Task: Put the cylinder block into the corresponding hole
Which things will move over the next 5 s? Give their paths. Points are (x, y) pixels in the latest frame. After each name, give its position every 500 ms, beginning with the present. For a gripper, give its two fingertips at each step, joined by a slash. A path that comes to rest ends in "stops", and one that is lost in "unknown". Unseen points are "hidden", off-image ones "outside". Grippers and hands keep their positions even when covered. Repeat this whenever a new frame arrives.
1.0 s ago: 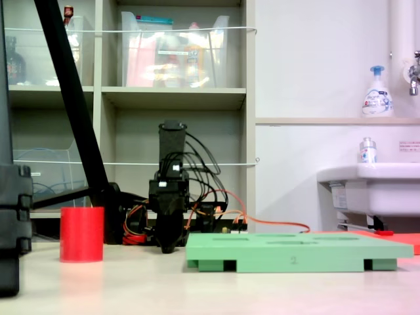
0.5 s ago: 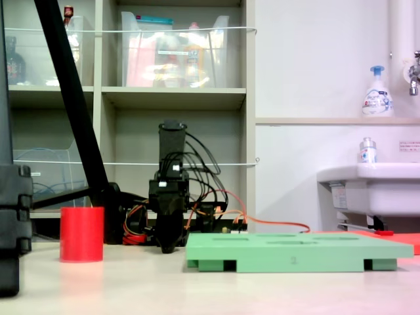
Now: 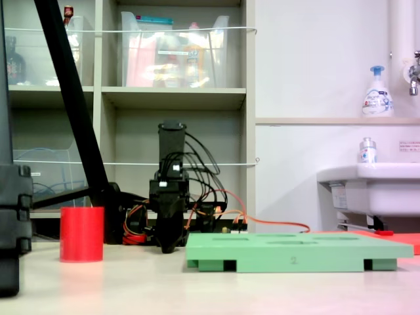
red cylinder block: (82, 234) (82, 234) (82, 234) (82, 234) (82, 234) (82, 235) (87, 235) (92, 229) (156, 200) (234, 166) (265, 182)
black robot gripper: (168, 252)/(167, 250) (122, 213)/(120, 211) (130, 208)/(105, 203) (114, 226)/(80, 220) (98, 239)/(65, 231) (100, 240)/(62, 234) (104, 241)/(64, 240) (109, 233)/(70, 233) (175, 206)/(135, 206) (256, 173)/(214, 174) (286, 188)/(246, 187)

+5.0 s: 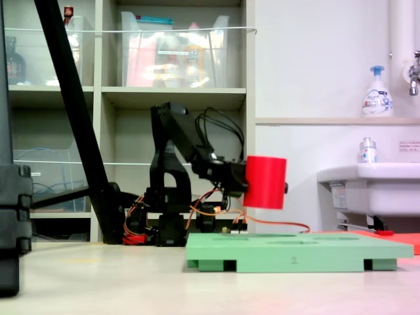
red cylinder block: (265, 182) (272, 196) (278, 208) (278, 216) (279, 225) (275, 232) stops
black robot gripper: (286, 188)/(246, 187) (290, 201)/(255, 200) (294, 213)/(263, 212) (294, 220)/(264, 221) (291, 222)/(265, 224) (276, 184)/(265, 185) (237, 130)/(229, 130) (197, 198)/(192, 197) (164, 253)/(163, 251) stops

